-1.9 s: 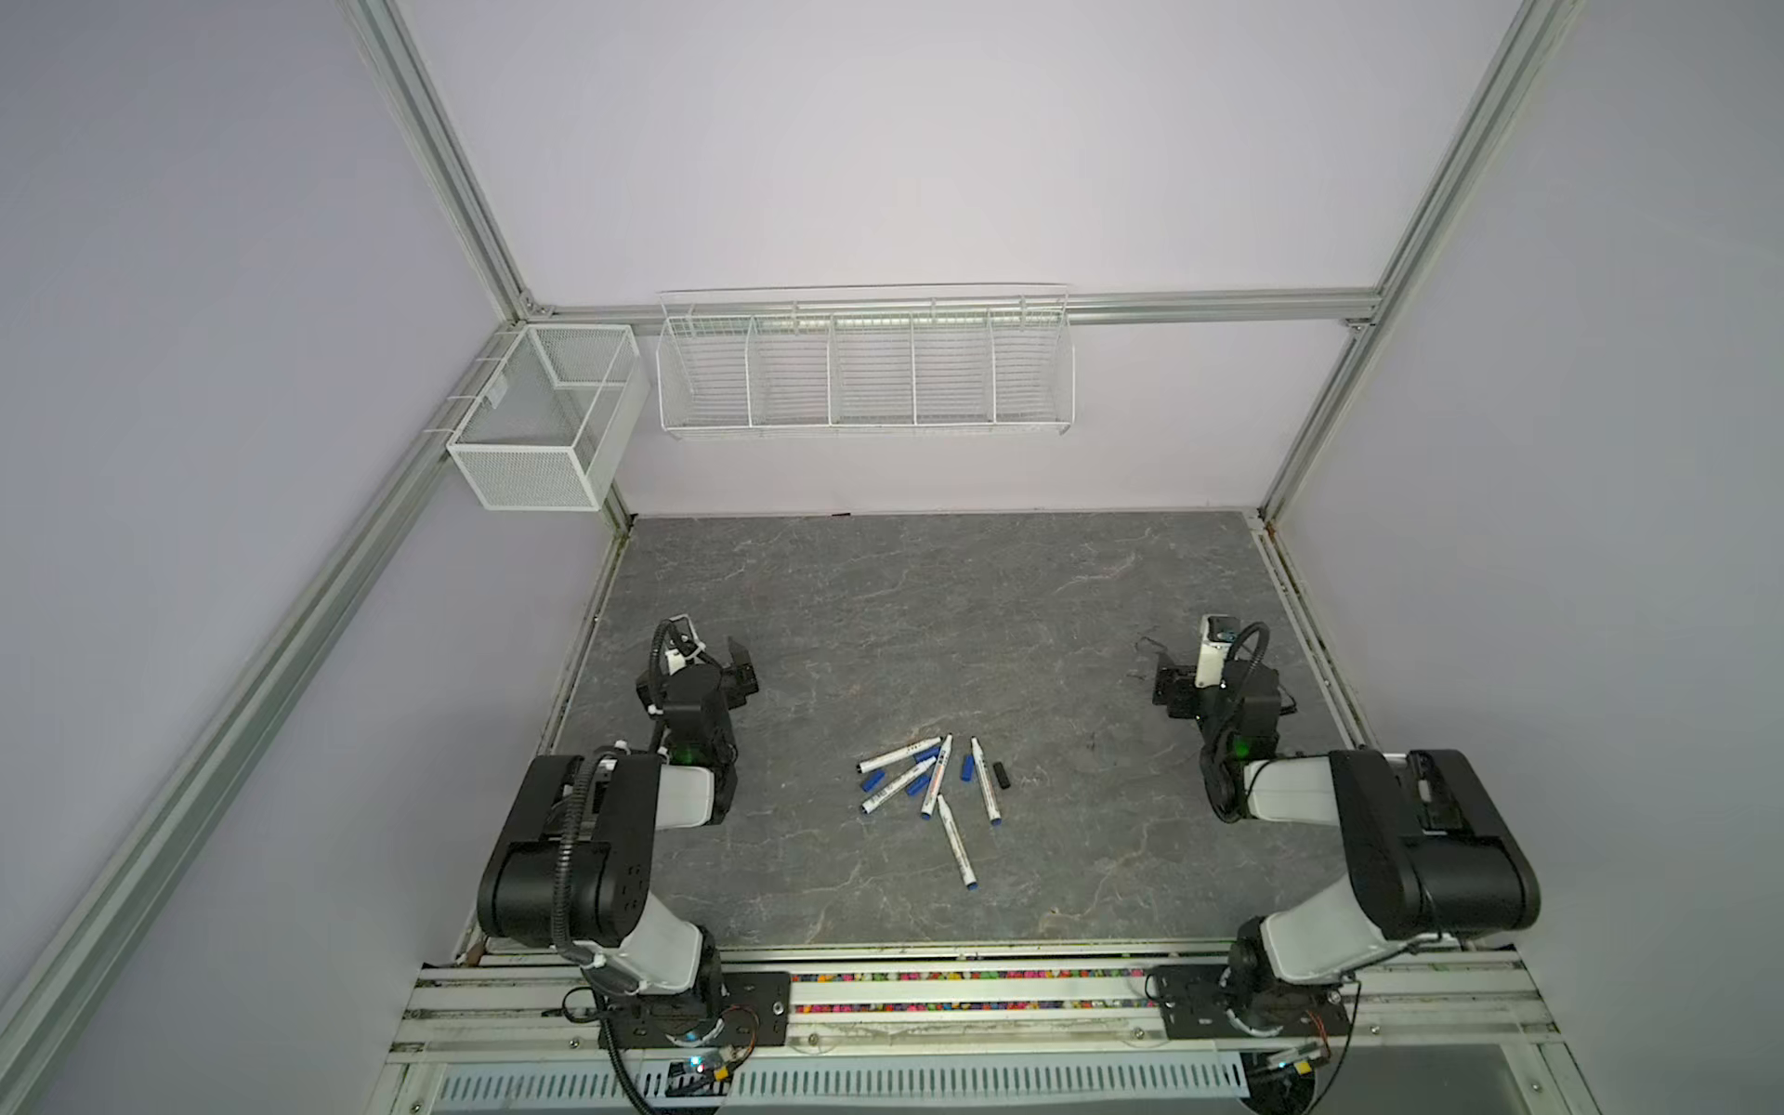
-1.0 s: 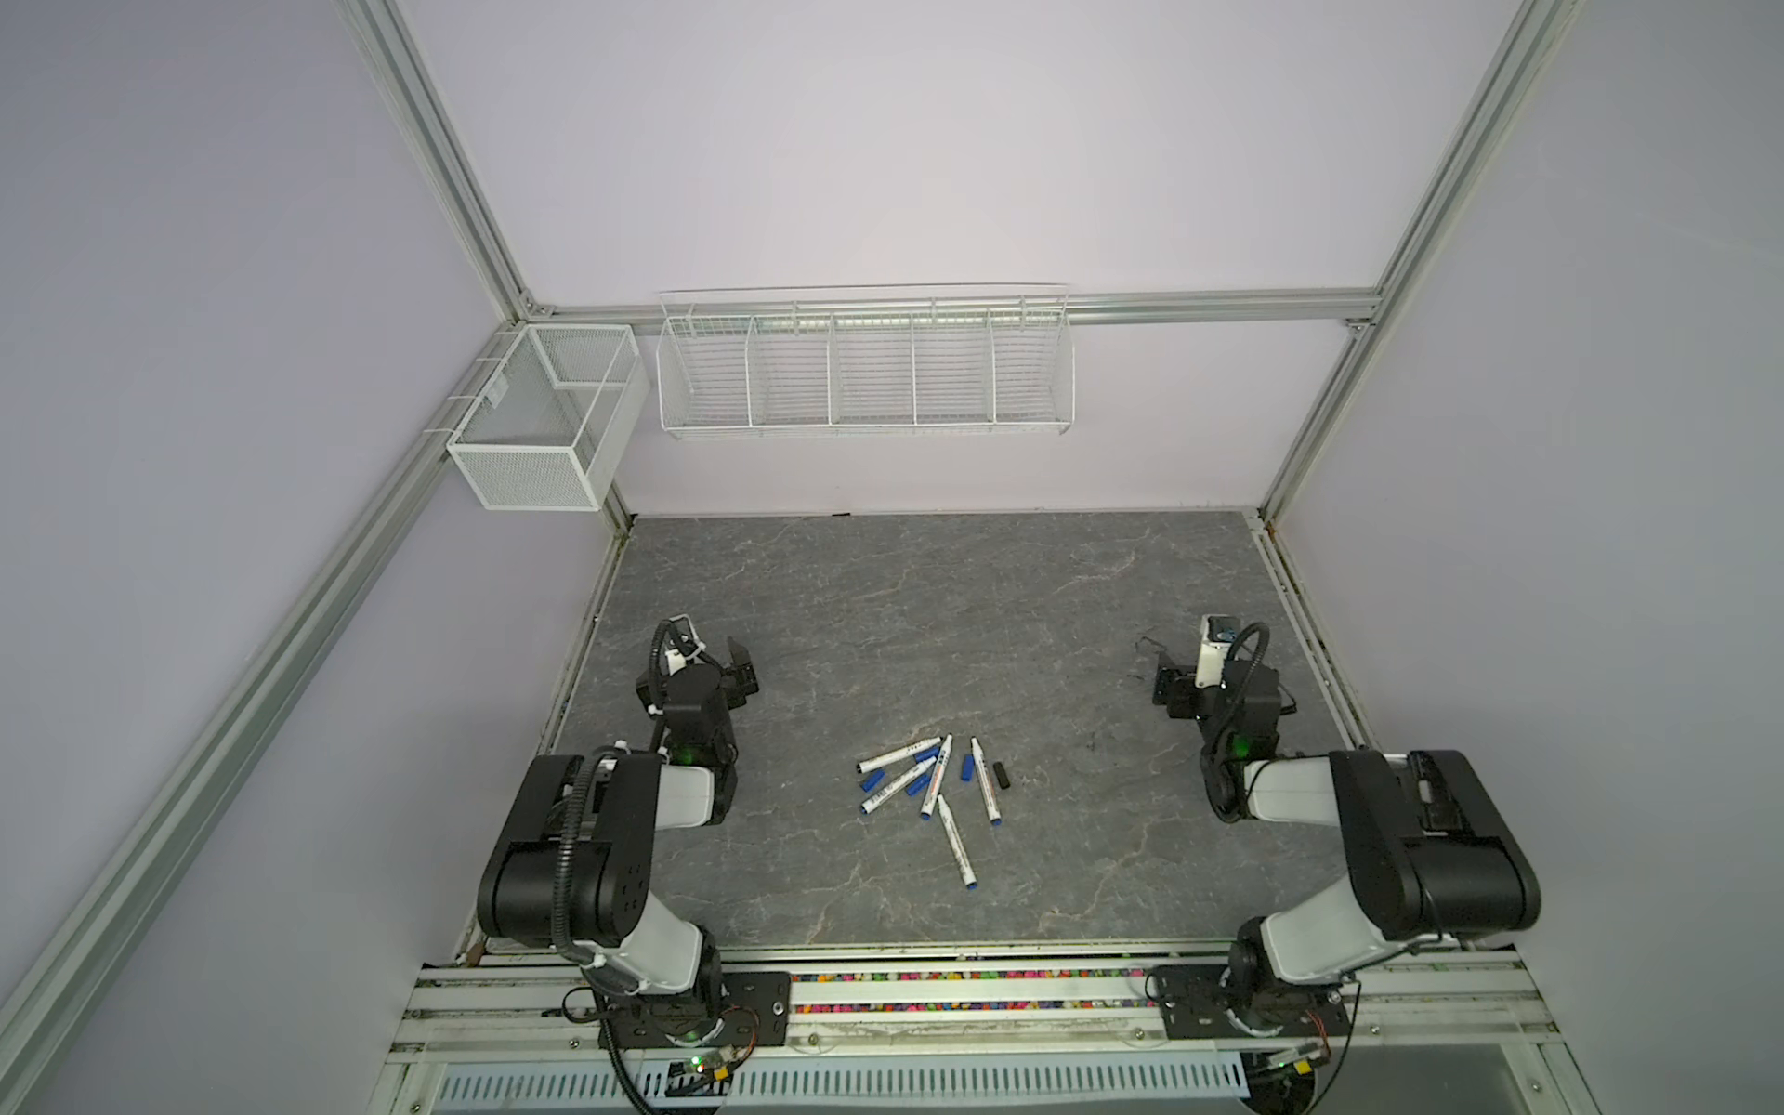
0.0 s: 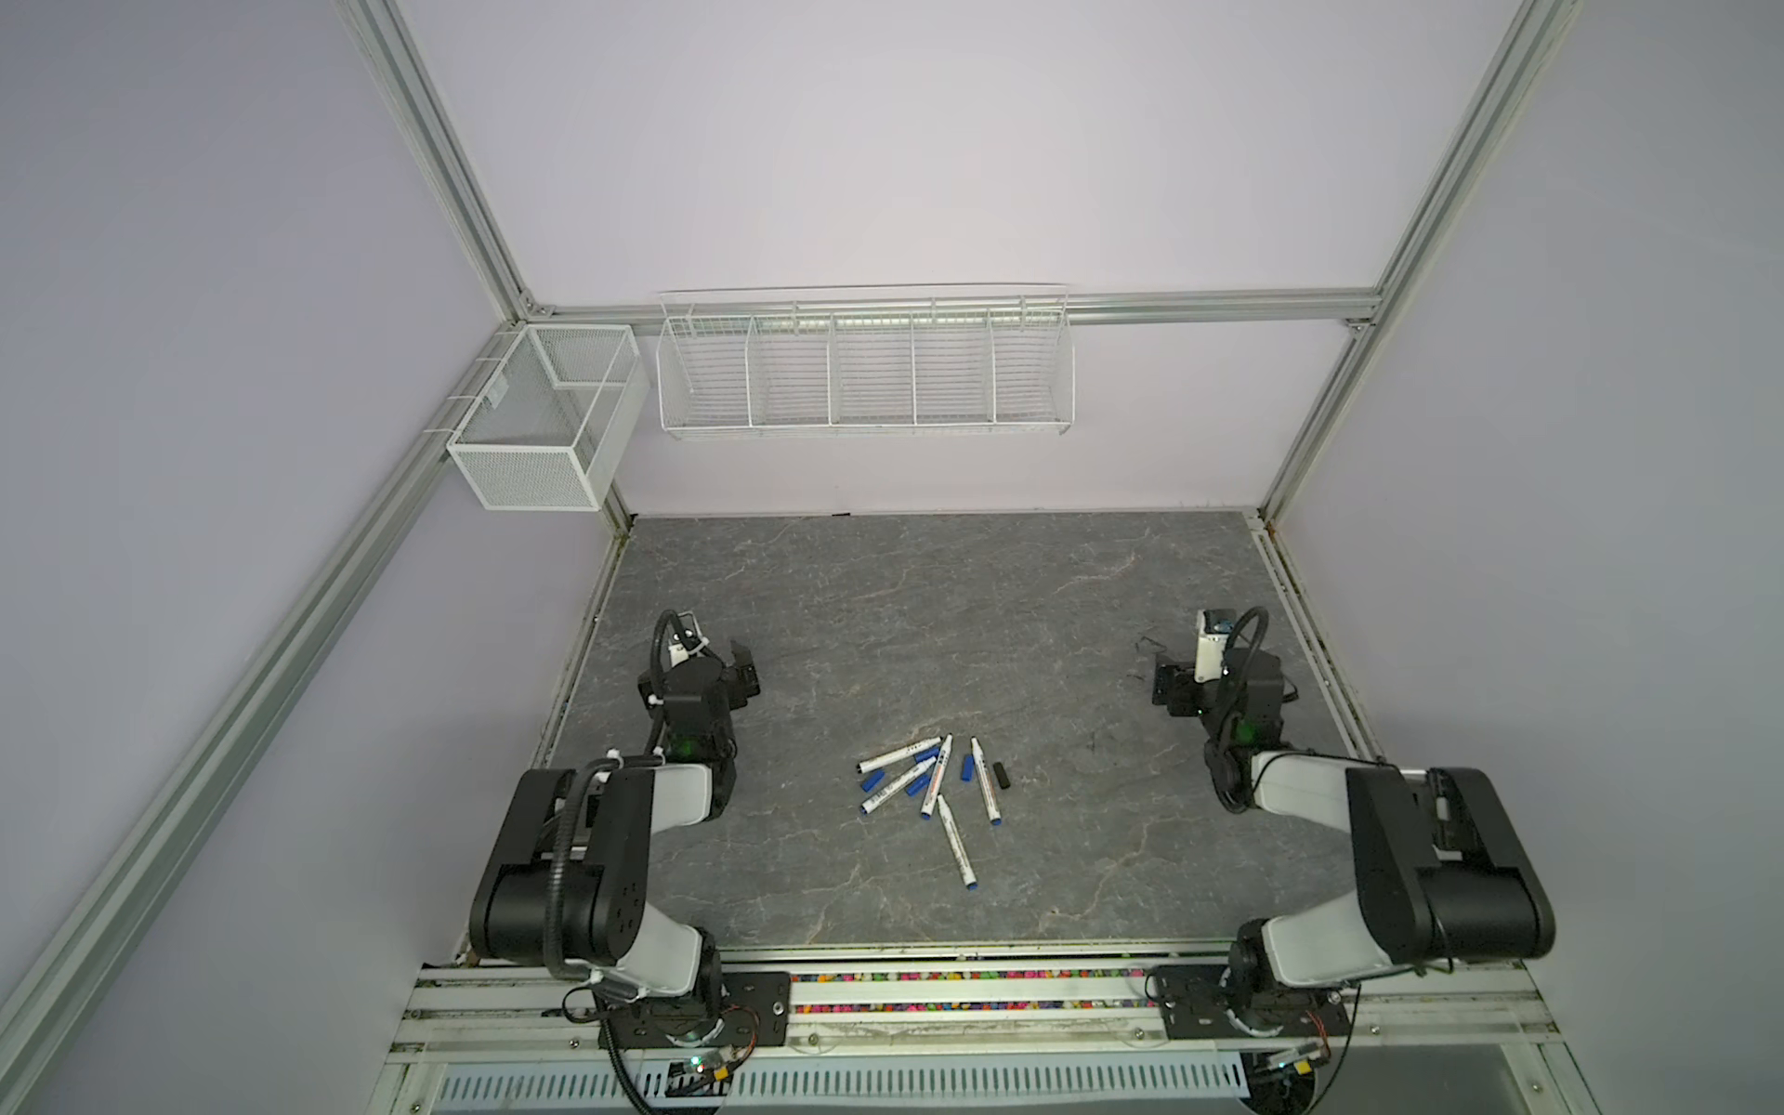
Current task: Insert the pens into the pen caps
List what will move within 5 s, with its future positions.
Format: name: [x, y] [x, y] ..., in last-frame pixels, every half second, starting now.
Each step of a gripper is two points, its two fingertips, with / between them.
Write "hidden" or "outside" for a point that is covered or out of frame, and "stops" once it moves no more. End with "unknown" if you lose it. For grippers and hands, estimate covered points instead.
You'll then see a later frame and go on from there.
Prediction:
white pen with black end: [898, 753] [898, 753] [898, 753] [898, 753] [898, 753] [898, 753] [898, 752] [898, 747] hidden [920, 689] [920, 702]
left gripper: [733, 644]/[750, 649] [771, 607]/[786, 636] [868, 723]/[868, 761] [887, 732]/[881, 765] [896, 738]/[888, 767] [899, 740]/[894, 768] [900, 744]/[903, 764] [901, 738]/[903, 752] [905, 722]/[906, 736] [910, 712]/[919, 720] [914, 713]/[925, 719]
right gripper: [1154, 661]/[1168, 652] [1161, 659]/[1169, 634] [1174, 678]/[1185, 650] [1178, 681]/[1191, 654] [1179, 683]/[1193, 655] [1179, 683]/[1193, 655] [1179, 683]/[1193, 655] [1175, 683]/[1188, 655] [1155, 685]/[1164, 655] [988, 672]/[990, 655] [921, 667]/[921, 653]

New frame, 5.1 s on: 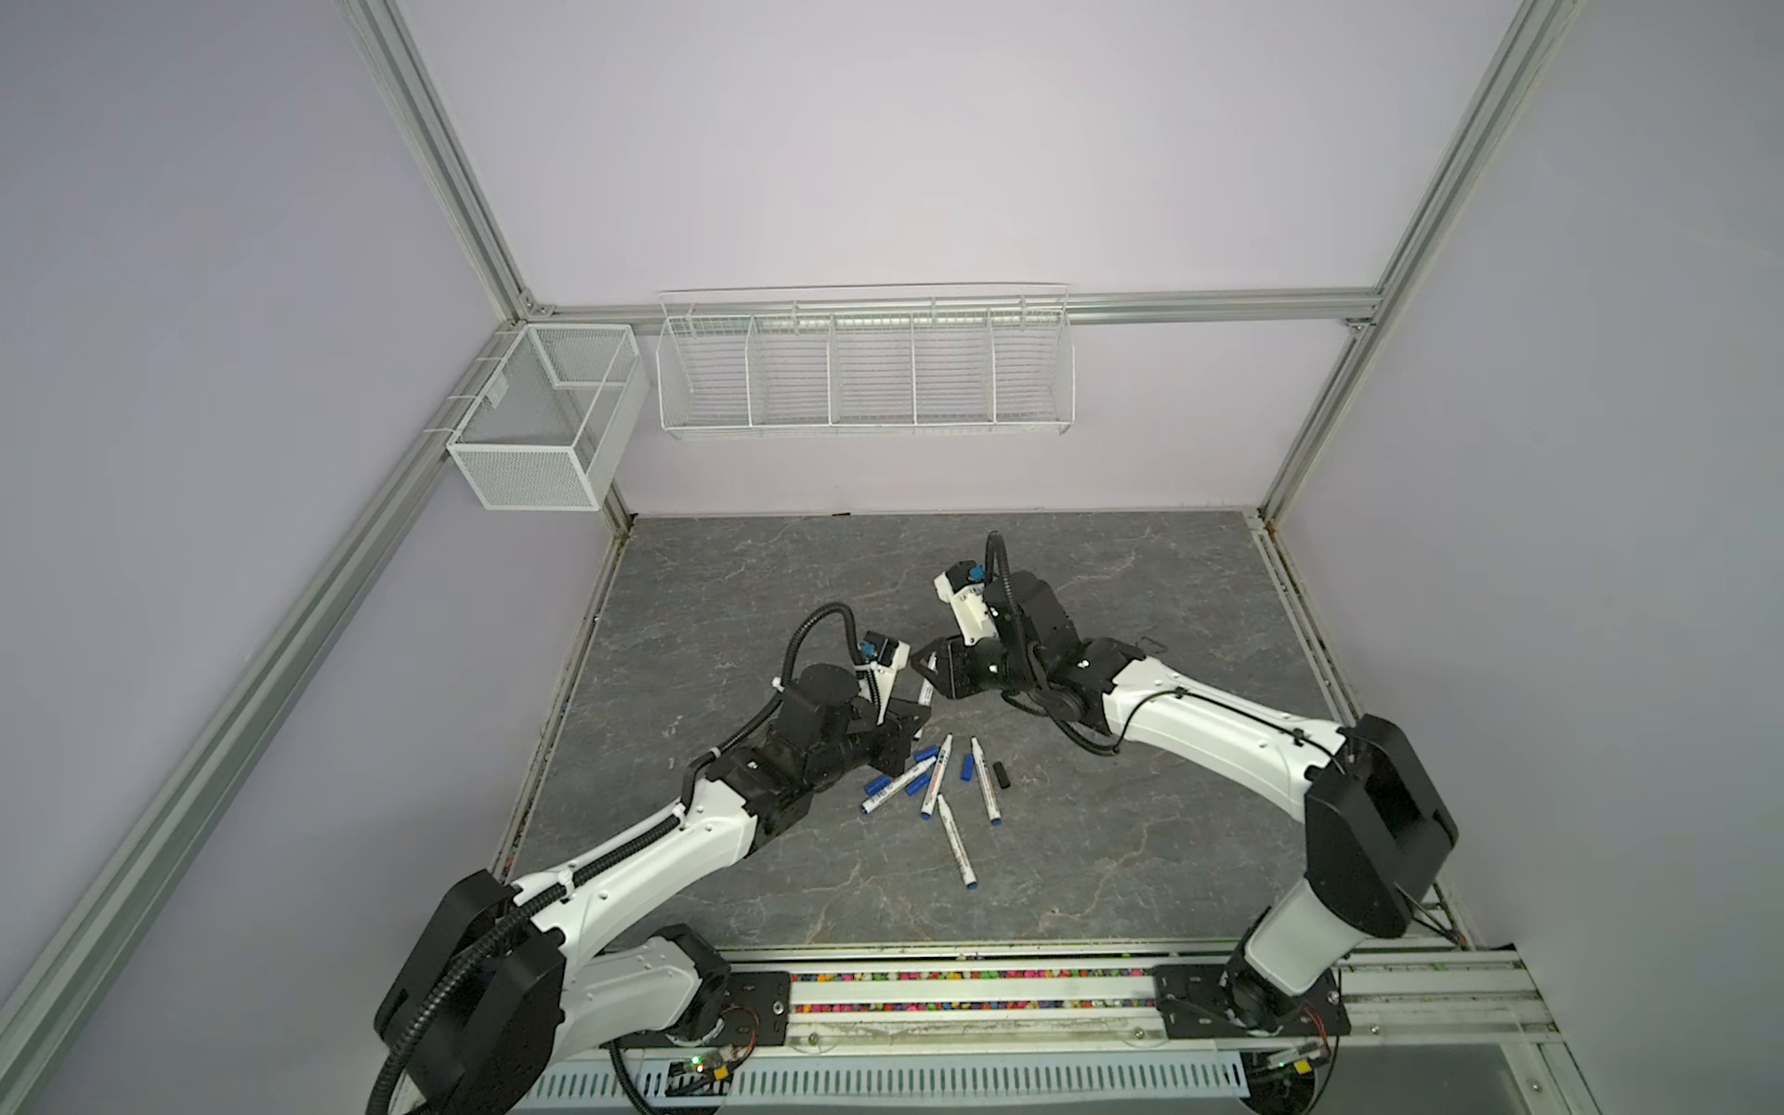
black pen cap: [1001, 775] [1001, 775] [1001, 775] [1001, 775] [1001, 775] [1001, 775] [999, 775] [991, 760] [984, 687] [964, 658] [959, 661]
right gripper: [914, 666]/[914, 652] [918, 669]/[918, 655] [923, 672]/[923, 658] [928, 672]/[928, 658] [984, 686]/[987, 672] [987, 774]/[1002, 765] [988, 780]/[1007, 772] [983, 763]/[998, 756] [980, 688]/[984, 678] [960, 658]/[962, 647] [953, 658]/[956, 647]

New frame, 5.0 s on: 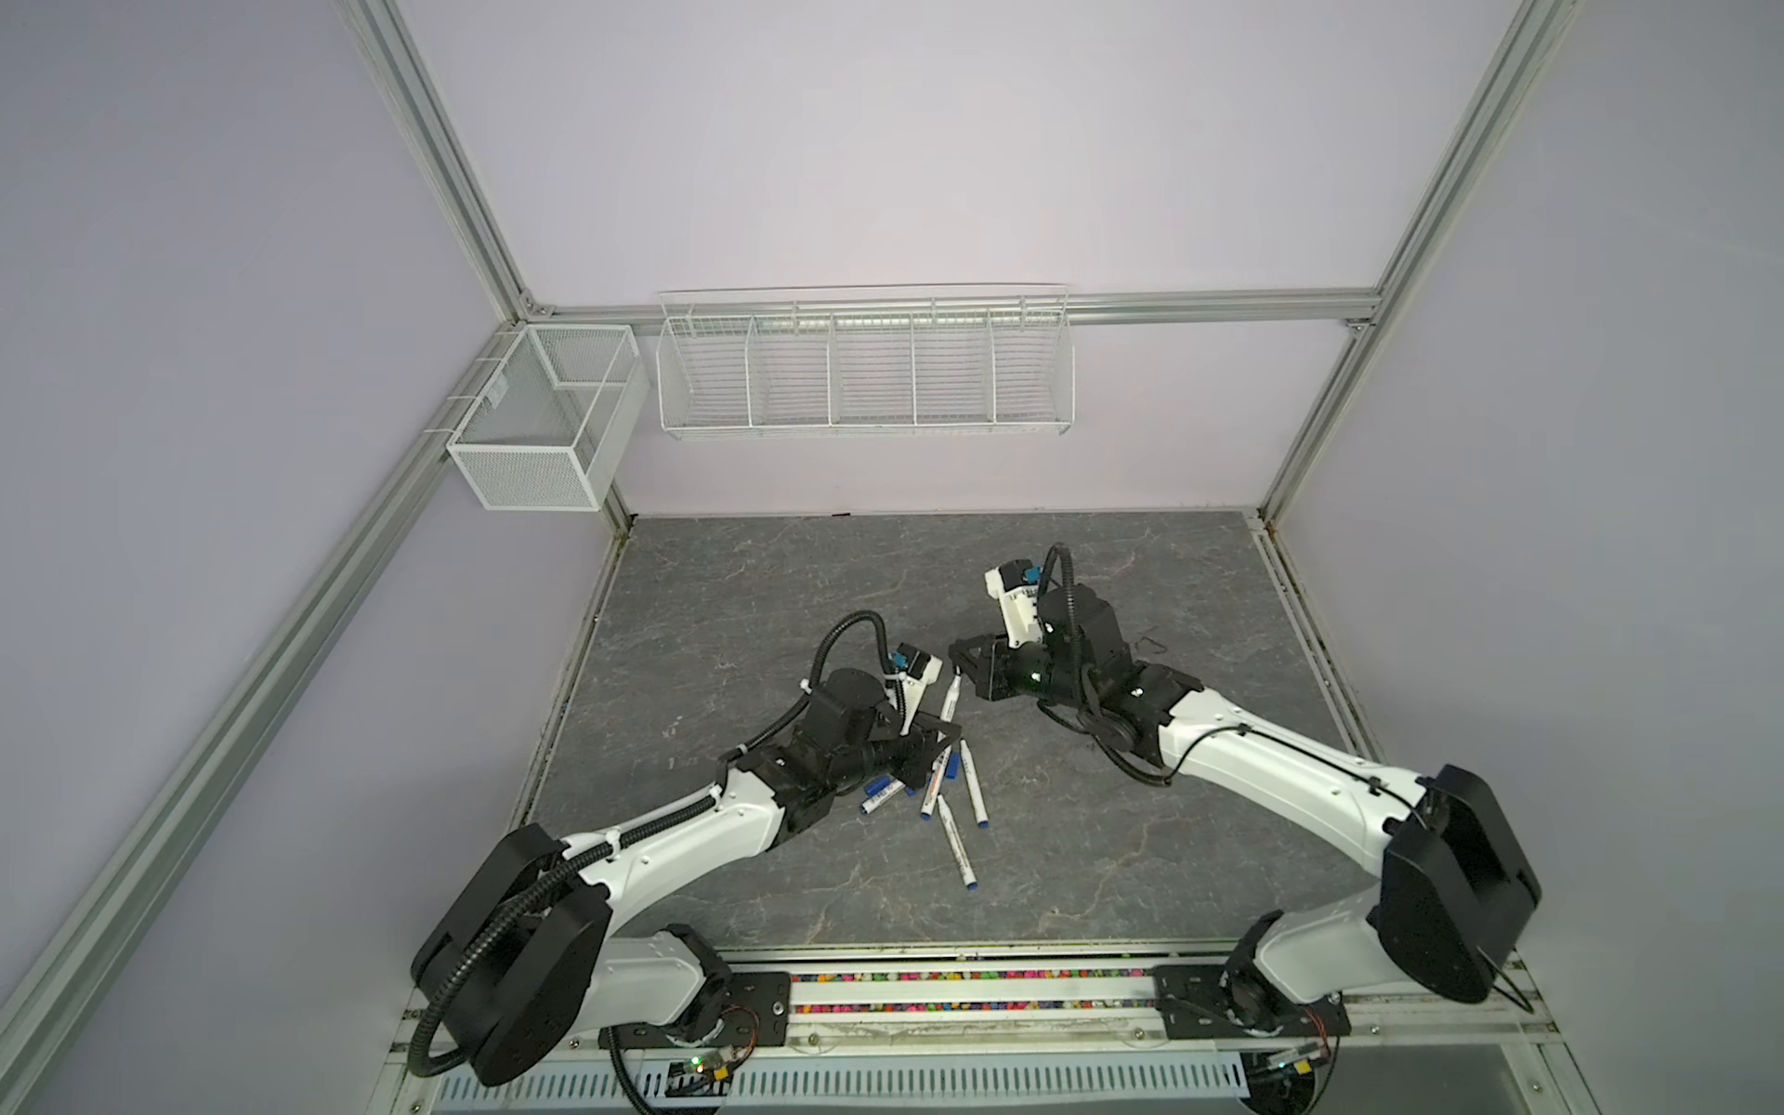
white pen with black end: [948, 714] [954, 712] [967, 722] [968, 736] [971, 752] [968, 759] [947, 738] [938, 677] [917, 658] [899, 646] [892, 652]
black pen cap: [959, 661] [963, 665] [981, 676] [980, 695] [986, 714] [984, 724] [959, 701] [948, 630] hidden hidden hidden
left gripper: [937, 728]/[951, 733] [945, 725]/[959, 731] [958, 731]/[972, 736] [957, 747]/[971, 753] [960, 763]/[974, 768] [957, 770]/[971, 776] [936, 748]/[950, 753] [930, 680]/[944, 685] [910, 666]/[924, 668] [893, 655]/[907, 655] [885, 655]/[901, 655]
right gripper: [953, 658]/[956, 647] [958, 662]/[962, 651] [978, 670]/[983, 659] [977, 690]/[982, 679] [985, 710]/[989, 699] [985, 721]/[987, 710] [968, 729]/[969, 718] [985, 769]/[983, 758] [1006, 764]/[1005, 755] [1024, 760]/[1024, 752] [1027, 759]/[1027, 751]

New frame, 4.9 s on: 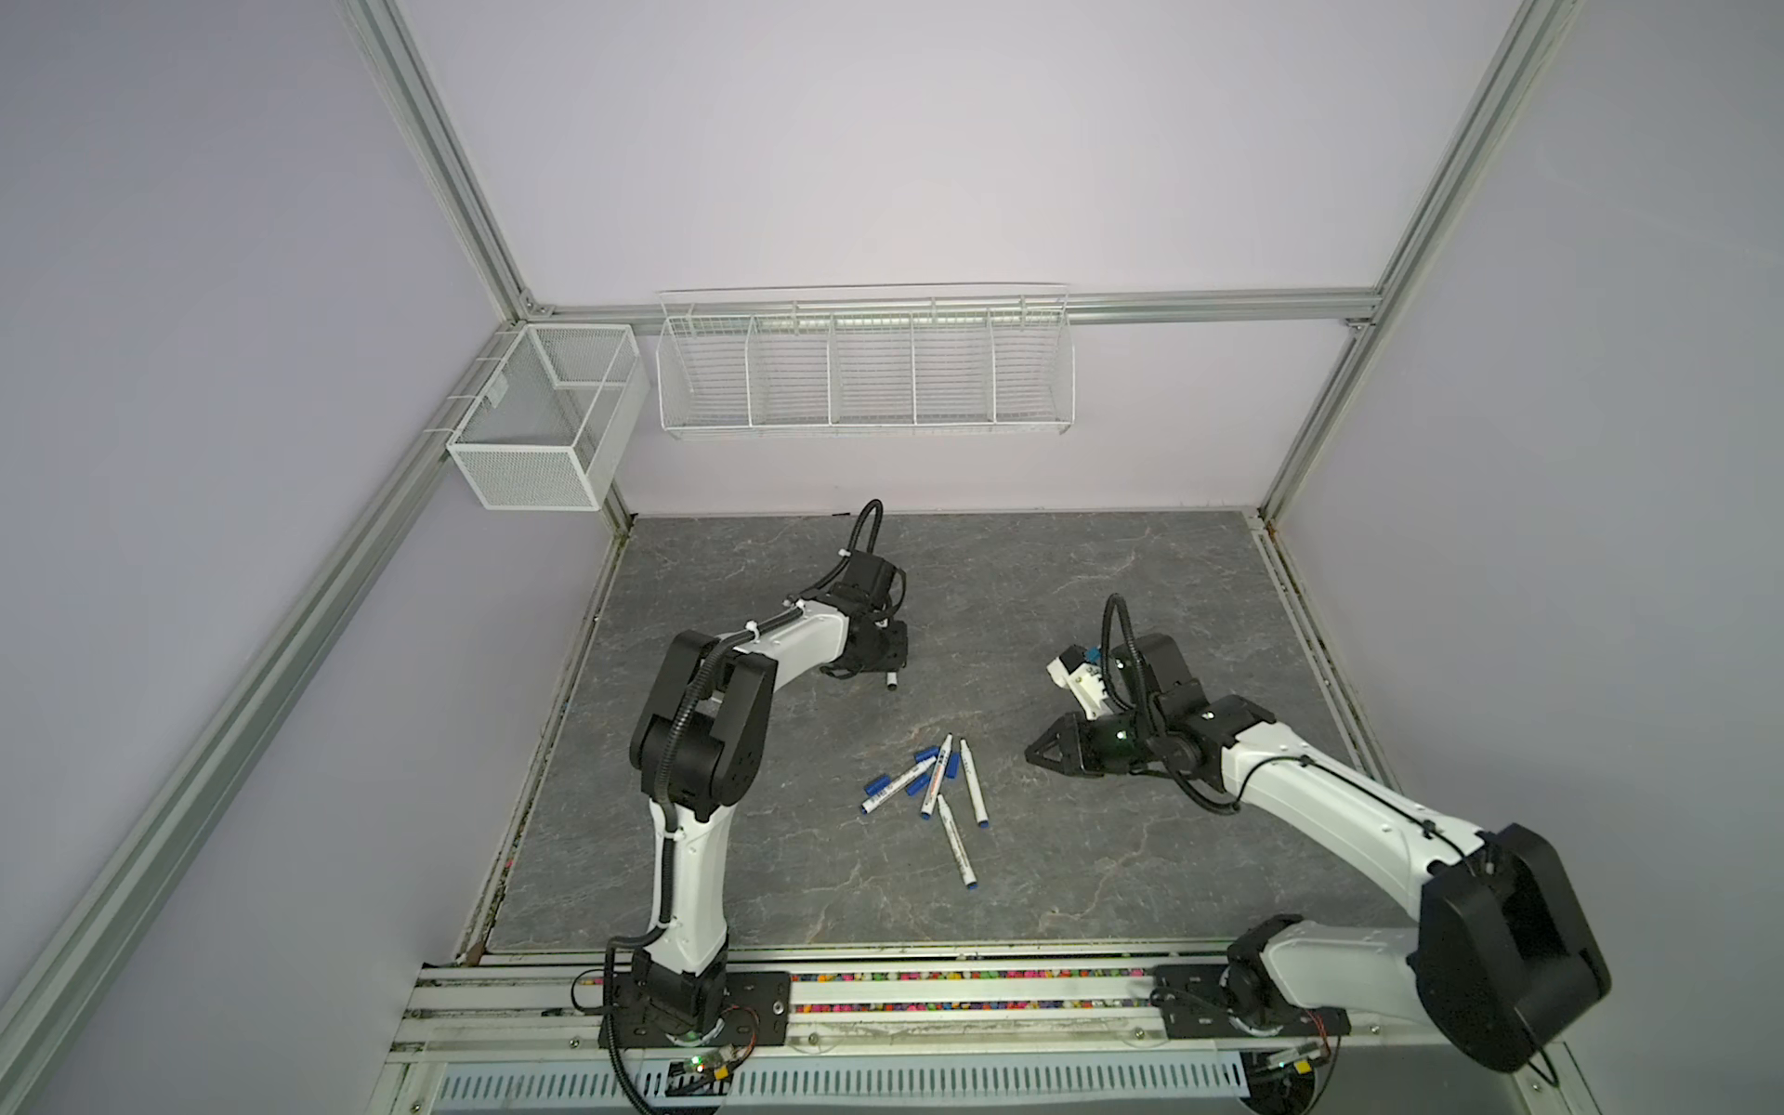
white pen with blue end: [973, 780] [973, 780] [973, 780] [973, 780] [975, 780] [987, 777] [999, 774] [1014, 762] [1025, 747] stops
left gripper: [886, 655]/[900, 655] [881, 652]/[903, 652] [911, 701]/[934, 699] [941, 750]/[965, 746] [967, 787]/[991, 783] [980, 780]/[999, 782] [993, 774]/[1007, 781] [1005, 763]/[1016, 773] [1012, 753]/[1023, 761] stops
right gripper: [1026, 758]/[1026, 750] [1031, 764]/[1031, 755] [1042, 762]/[1043, 752] [1053, 760]/[1055, 749] [1065, 758]/[1068, 747] [1081, 758]/[1084, 747] [1097, 758]/[1100, 747] [1082, 750]/[1085, 739] [1036, 735]/[1039, 724] [1022, 729]/[1025, 718] [1021, 728]/[1024, 716]

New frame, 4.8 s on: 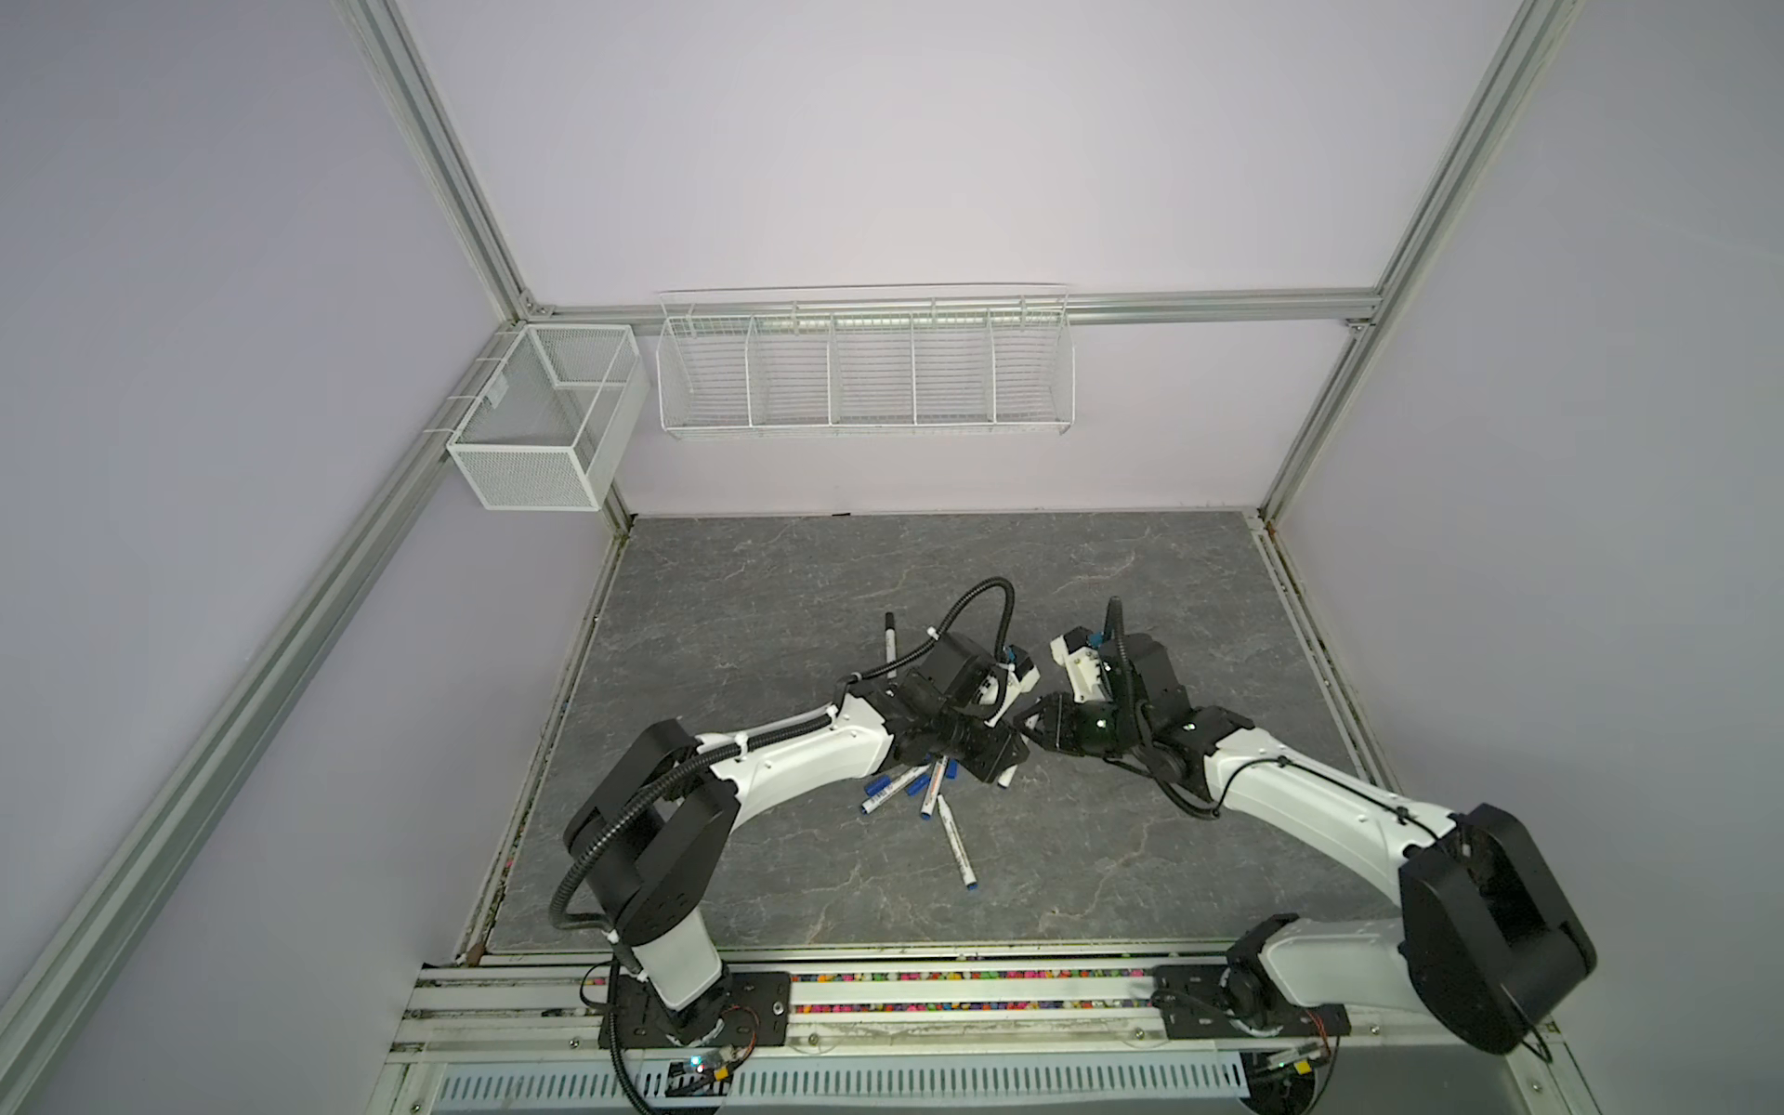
white pen with blue end: [1026, 744] [1026, 742] [1004, 736] [918, 685] [857, 666] [843, 671] [842, 672] [866, 687] [902, 710] [938, 734] [967, 747]
blue pen cap: [953, 767] [953, 767] [953, 767] [953, 767] [953, 767] hidden hidden hidden hidden [1006, 691] [997, 684]
left gripper: [1015, 750]/[1026, 758] [1015, 748]/[1026, 756] [994, 741]/[1007, 748] [913, 703]/[927, 707] [854, 691]/[868, 692] [840, 696]/[854, 696] [839, 697]/[853, 697] [862, 708]/[876, 709] [896, 725]/[910, 728] [931, 741]/[945, 746] [959, 754]/[973, 760]
right gripper: [1020, 728]/[1023, 716] [1022, 728]/[1025, 716] [1014, 729]/[1017, 718] [970, 745]/[980, 738] [947, 760]/[964, 758] [945, 766]/[963, 767] [947, 767]/[960, 769] [959, 750]/[969, 750] [977, 725]/[985, 721] [995, 700]/[1001, 693] [991, 682]/[997, 674]

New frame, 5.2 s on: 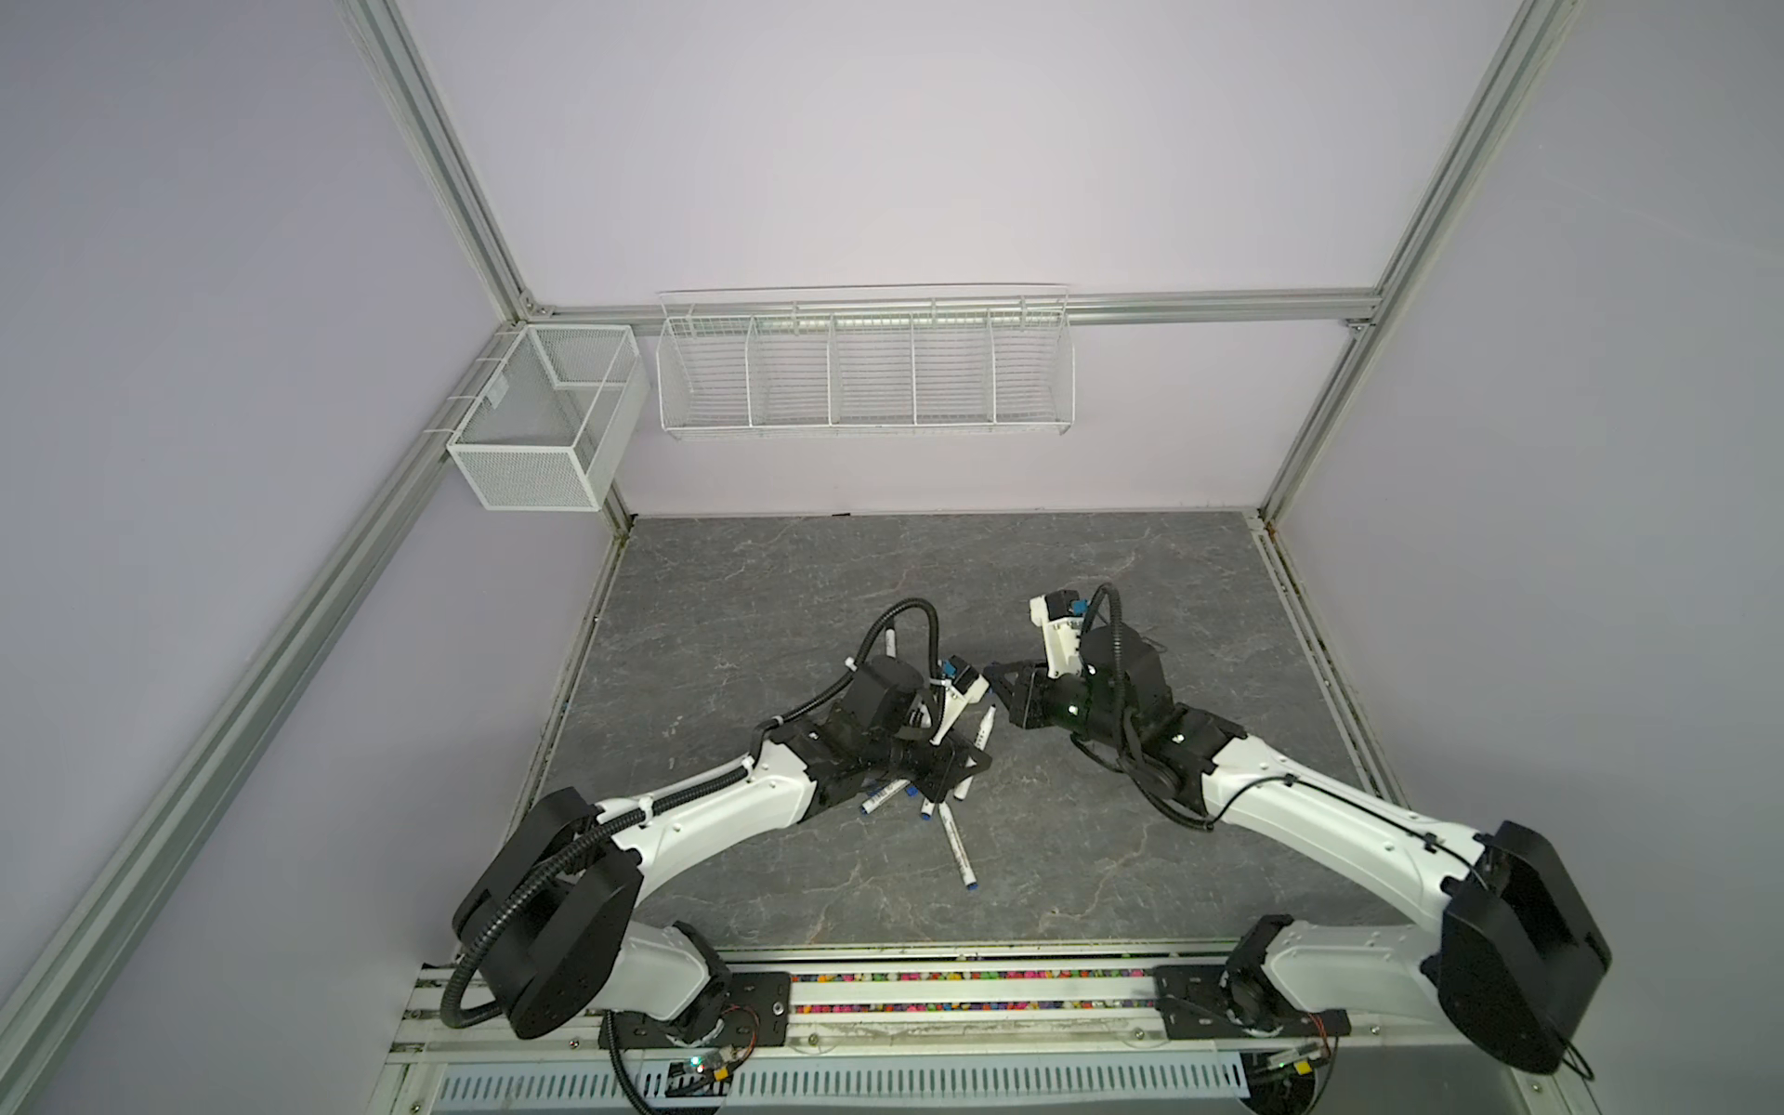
white pen with blue end: [976, 750] [976, 750] [973, 754] [973, 755] [975, 753] [982, 744] [981, 749] [969, 771] [964, 779] [964, 788] [963, 795]
blue pen cap: [992, 680] [998, 694] [993, 696] [990, 697] [994, 697] [996, 695] [996, 703] [988, 730] [984, 740] stops
left gripper: [967, 758]/[981, 764] [967, 758]/[981, 764] [963, 763]/[977, 768] [964, 764]/[978, 769] [967, 759]/[981, 765] [973, 750]/[987, 755] [972, 755]/[986, 761] [958, 777]/[972, 785] [954, 785]/[968, 793] [955, 794]/[969, 802] [954, 801]/[968, 809]
right gripper: [987, 677]/[992, 669] [992, 689]/[998, 680] [988, 691]/[993, 682] [985, 691]/[990, 683] [988, 694]/[994, 685] [991, 690]/[996, 681] [996, 700]/[999, 689] [989, 726]/[992, 715] [987, 735]/[990, 723] [987, 741]/[990, 730] [980, 748]/[983, 736]

